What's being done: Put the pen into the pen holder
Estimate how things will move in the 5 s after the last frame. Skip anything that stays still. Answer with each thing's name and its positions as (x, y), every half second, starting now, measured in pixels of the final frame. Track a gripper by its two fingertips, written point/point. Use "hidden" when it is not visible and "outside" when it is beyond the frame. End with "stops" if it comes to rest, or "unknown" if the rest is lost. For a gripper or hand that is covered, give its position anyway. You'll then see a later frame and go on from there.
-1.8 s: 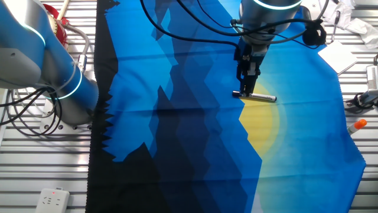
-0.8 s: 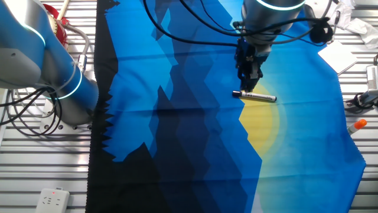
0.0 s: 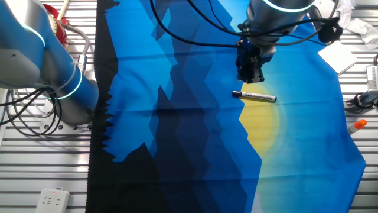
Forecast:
gripper: (239, 78)/(240, 81) (241, 79)/(241, 79) (242, 78)/(242, 78) (242, 78)/(242, 78) (242, 78)/(242, 78) (242, 78)/(242, 78) (242, 78)/(242, 78) (243, 78)/(243, 78) (249, 83)/(249, 83) (259, 81)/(259, 81) (263, 87)/(263, 87)

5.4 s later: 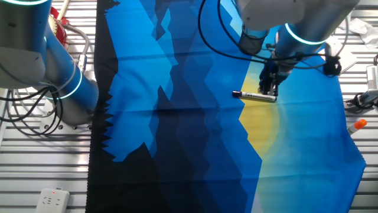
white marker pen with black cap: (255, 96) (255, 96) (255, 96) (255, 96) (255, 96) (257, 90) (263, 76) (262, 59) (258, 44) (259, 35) (262, 31)
gripper: (261, 93)/(261, 93) (259, 96)/(259, 96) (259, 95)/(259, 95) (259, 90)/(258, 100) (258, 94)/(258, 99) (261, 92)/(261, 94) (269, 74)/(269, 77) (266, 62)/(266, 65) (259, 47)/(259, 50) (264, 36)/(263, 39) (264, 34)/(264, 37)

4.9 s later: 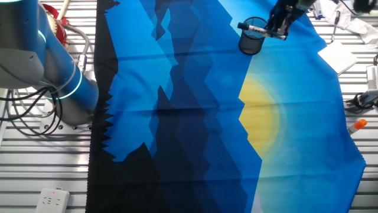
white marker pen with black cap: (262, 31) (262, 32) (262, 32) (261, 33) (260, 33) (257, 30) (254, 26) (253, 27) (252, 28) (250, 27) (245, 24)
gripper: (265, 34)/(264, 37) (265, 34)/(264, 37) (264, 34)/(263, 37) (264, 34)/(264, 37) (265, 34)/(265, 37) (259, 26)/(260, 29) (257, 26)/(257, 28) (256, 30)/(256, 33) (255, 30)/(255, 33) (254, 30)/(255, 33) (244, 27)/(245, 29)

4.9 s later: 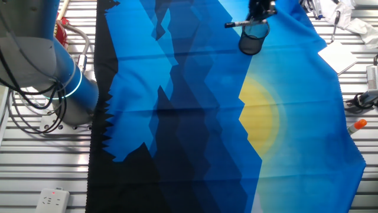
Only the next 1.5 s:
white marker pen with black cap: (246, 23) (240, 27) (252, 28) (255, 25)
black mesh pen holder: (253, 36) (247, 30) (250, 31) (252, 31)
gripper: (247, 25)/(248, 28) (242, 31)/(242, 33) (250, 30)/(250, 32) (269, 13)/(271, 21)

